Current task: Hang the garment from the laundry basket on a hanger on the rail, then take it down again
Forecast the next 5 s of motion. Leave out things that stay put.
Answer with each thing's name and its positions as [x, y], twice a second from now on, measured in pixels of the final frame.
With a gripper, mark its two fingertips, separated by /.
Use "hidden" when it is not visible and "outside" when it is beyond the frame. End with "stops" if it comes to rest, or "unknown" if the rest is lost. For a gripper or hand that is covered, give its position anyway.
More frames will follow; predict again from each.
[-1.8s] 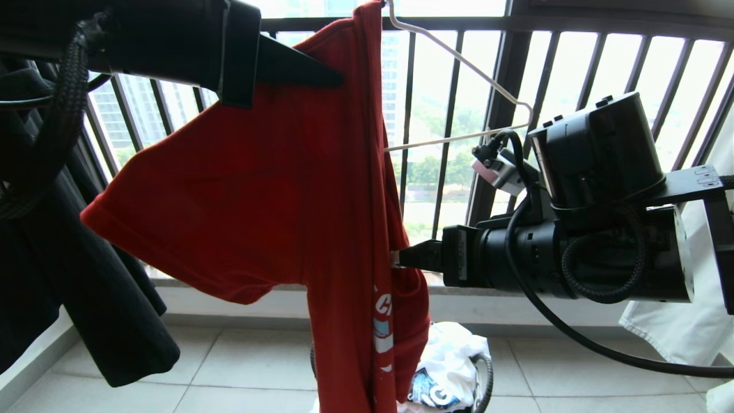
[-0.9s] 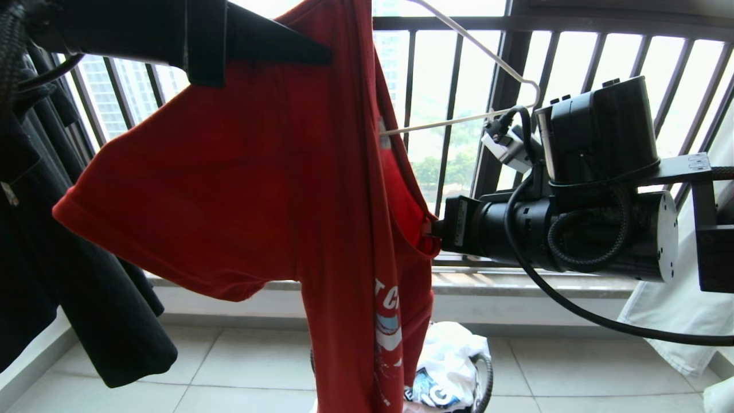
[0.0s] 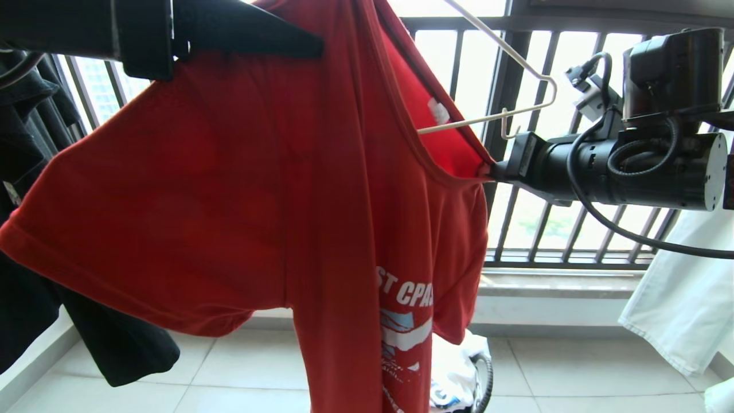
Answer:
red T-shirt: [270, 189] [278, 191] [287, 189] [297, 209] [310, 241] [339, 266] [380, 285] [394, 295] [392, 297] [390, 294] [400, 286]
white wire hanger: [361, 48] [360, 47] [360, 50] [367, 86] [374, 125] [387, 155] [406, 179] [407, 200] [398, 212] stops
robot's left gripper: [314, 37]/[319, 38] [314, 42]/[318, 44] [314, 33]/[319, 34] [319, 76]/[323, 78] [322, 126]/[326, 129] [341, 150]/[345, 153] [367, 192]/[371, 195] [382, 207]/[386, 210] [358, 232]/[362, 235] [361, 230]/[365, 233] [367, 238]/[371, 241]
robot's right gripper: [486, 172]/[487, 173] [510, 166]/[510, 167] [528, 185]/[529, 185] [541, 185]/[541, 185] [545, 180]/[546, 180] [548, 179]/[549, 180] [538, 179]/[539, 180] [525, 150]/[526, 150] [535, 131]/[536, 132] [514, 126]/[515, 126] [499, 114]/[501, 114]

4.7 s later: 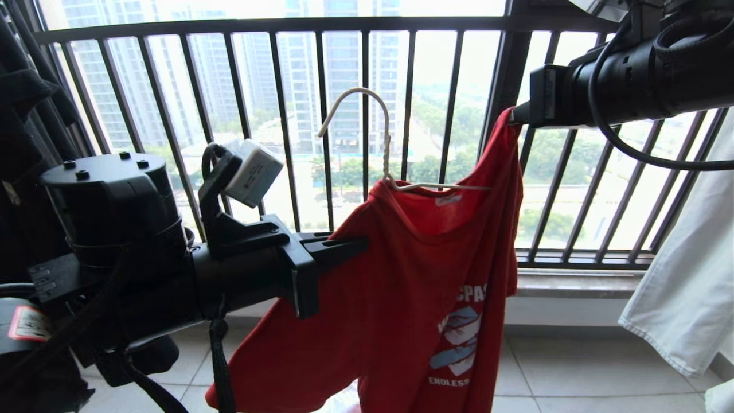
red T-shirt: [390, 293] [406, 282] [429, 259] [440, 243] [437, 232] [430, 222] [427, 219] [430, 221] [415, 208] [402, 225] [413, 249]
white wire hanger: [392, 212] [395, 210] [407, 197] [414, 186] [417, 162] [416, 144] [413, 137] [410, 129] [397, 111] [398, 123] [409, 136]
robot's left gripper: [363, 234]/[367, 237] [368, 228]/[373, 231] [389, 215]/[394, 217] [399, 201]/[405, 203] [412, 186]/[419, 188] [411, 157]/[418, 158] [414, 160]/[421, 161] [412, 154]/[419, 154] [396, 138]/[403, 138] [389, 137]/[396, 137] [400, 157]/[407, 158]
robot's right gripper: [508, 118]/[509, 118] [490, 108]/[492, 108] [479, 72]/[480, 73] [465, 58]/[467, 58] [449, 58]/[451, 58] [450, 54]/[452, 54] [439, 57]/[441, 57] [416, 55]/[476, 50] [444, 47]/[541, 38] [566, 68]/[603, 59] [581, 92]/[582, 91]

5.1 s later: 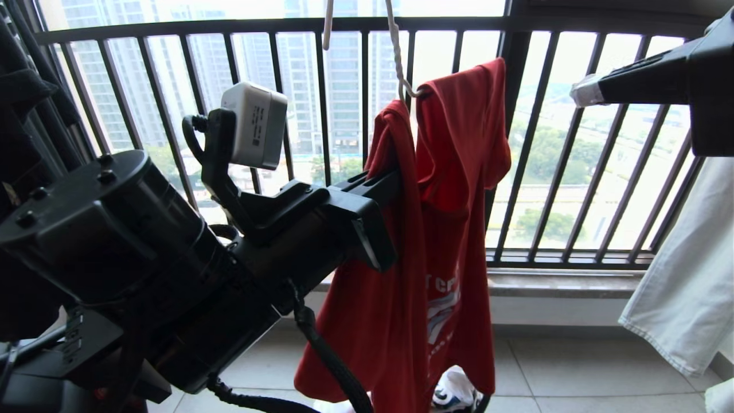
red T-shirt: [415, 252] [435, 279] [440, 289] [442, 296] [442, 311] [445, 325] [462, 334] [473, 335] [472, 331] [470, 325] [470, 323]
white wire hanger: [411, 138] [423, 175] [416, 194] [410, 210] [410, 244] [417, 270] [428, 292] [427, 301] [417, 294] [417, 282] [423, 274]
robot's left gripper: [401, 161]/[408, 161] [411, 200]/[417, 203] [397, 211]/[403, 214] [384, 237]/[389, 242] [383, 259]/[388, 264] [382, 280]/[387, 286] [382, 323]/[386, 333] [375, 325]/[378, 336] [361, 326]/[363, 339] [359, 312]/[361, 325] [359, 302]/[361, 314]
robot's right gripper: [575, 93]/[577, 92] [549, 102]/[572, 67] [521, 171]/[547, 95] [525, 192]/[546, 94] [520, 247]/[524, 138] [557, 324]/[530, 195] [558, 342]/[523, 206] [549, 363]/[507, 221] [526, 360]/[490, 222] [512, 353]/[479, 216] [502, 312]/[484, 235]

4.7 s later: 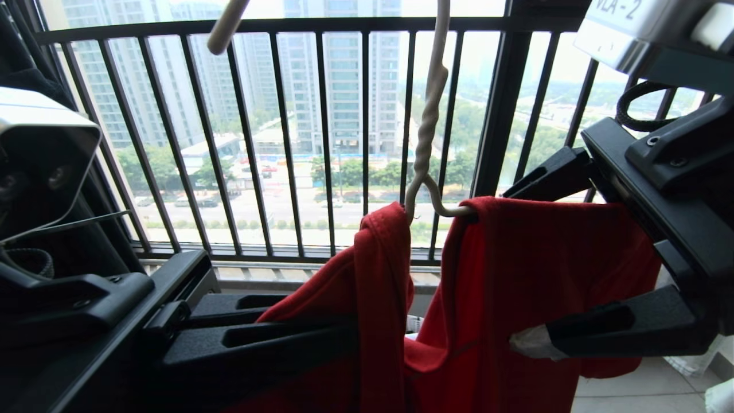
red T-shirt: [470, 321] [470, 324] [470, 327] [477, 327] [499, 333] [534, 329] [571, 302] [575, 293] [569, 276] [562, 252] [562, 243]
white wire hanger: [419, 275] [426, 272] [434, 270] [428, 269] [442, 258] [460, 250] [455, 197] [455, 174] [461, 154] [468, 128] [470, 120]
robot's left gripper: [358, 304]/[361, 316] [359, 295]/[362, 307] [371, 254]/[374, 261] [365, 239]/[387, 268] [326, 210]/[362, 274] [275, 185]/[288, 225] [210, 118]/[211, 118] [181, 97]/[181, 97] [279, 161]/[280, 161] [329, 244]/[331, 244] [341, 300]/[343, 300]
robot's right gripper: [509, 345]/[479, 219] [499, 286]/[491, 253] [505, 278]/[499, 254] [507, 275]/[501, 252] [515, 257]/[513, 250] [530, 244]/[528, 237] [508, 176]/[508, 171] [505, 172]/[505, 168] [509, 139]/[510, 135] [514, 122]/[515, 119] [515, 114]/[516, 110]

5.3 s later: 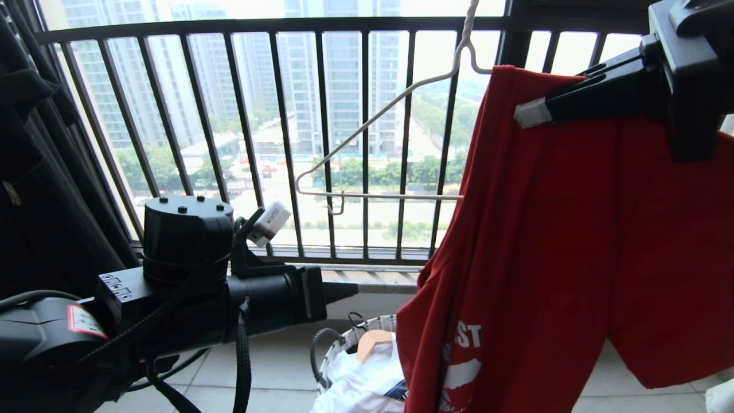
red T-shirt: [564, 241] [556, 229] [545, 218] [543, 213] [541, 209] [543, 208] [544, 207] [543, 212] [536, 237] [523, 255] [501, 274]
white wire hanger: [470, 115] [449, 102] [436, 80] [431, 75] [427, 69] [427, 68] [427, 67] [431, 72] [455, 101] [459, 132] [446, 167]
robot's left gripper: [357, 287]/[359, 287] [341, 288]/[365, 277] [337, 291]/[371, 275] [336, 292]/[373, 275] [344, 296]/[385, 282] [348, 295]/[389, 281] [354, 290]/[381, 281] [358, 279]/[360, 278] [324, 243]/[326, 242] [302, 220]/[303, 219] [287, 207]/[288, 206]
robot's right gripper: [519, 108]/[520, 105] [503, 91]/[504, 88] [492, 70]/[494, 67] [489, 61]/[490, 59] [480, 55]/[482, 52] [478, 50]/[480, 47] [481, 47]/[482, 44] [485, 45]/[486, 42] [514, 78]/[515, 75] [515, 127]/[517, 124] [498, 157]/[500, 154]

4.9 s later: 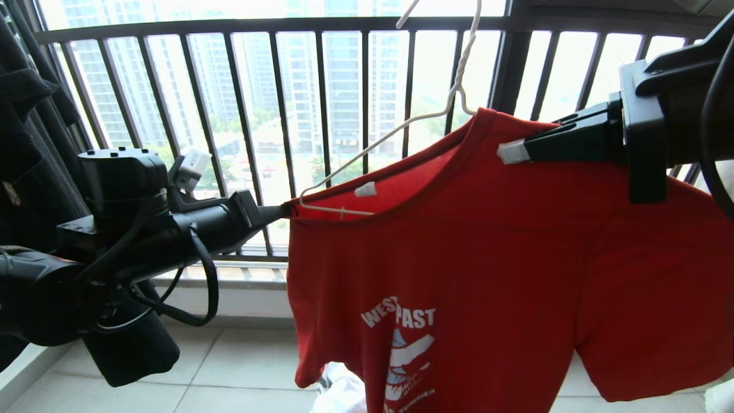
red T-shirt: [510, 266] [472, 291] [407, 270] [370, 239] [364, 233] [374, 238] [388, 243] [405, 234] [432, 228] [468, 226] [499, 224]
white wire hanger: [453, 155] [424, 196] [390, 178] [374, 161] [371, 152] [375, 149] [383, 141] [401, 125] [433, 116] [474, 116] [510, 115]
robot's left gripper: [288, 209]/[289, 208] [281, 199]/[282, 198] [281, 136]/[283, 134] [298, 54]/[300, 52] [352, 49]/[354, 47] [381, 81]/[384, 80] [372, 90]/[400, 84] [343, 118]/[405, 110] [280, 145]/[291, 143] [252, 150]/[254, 150] [263, 168]/[265, 168]
robot's right gripper: [504, 146]/[506, 143] [470, 191]/[472, 188] [430, 173]/[432, 171] [407, 160]/[410, 159] [406, 152]/[408, 151] [406, 151]/[408, 151] [413, 144]/[415, 143] [428, 132]/[430, 132] [448, 119]/[450, 119] [486, 114]/[488, 114] [538, 113]/[541, 113]

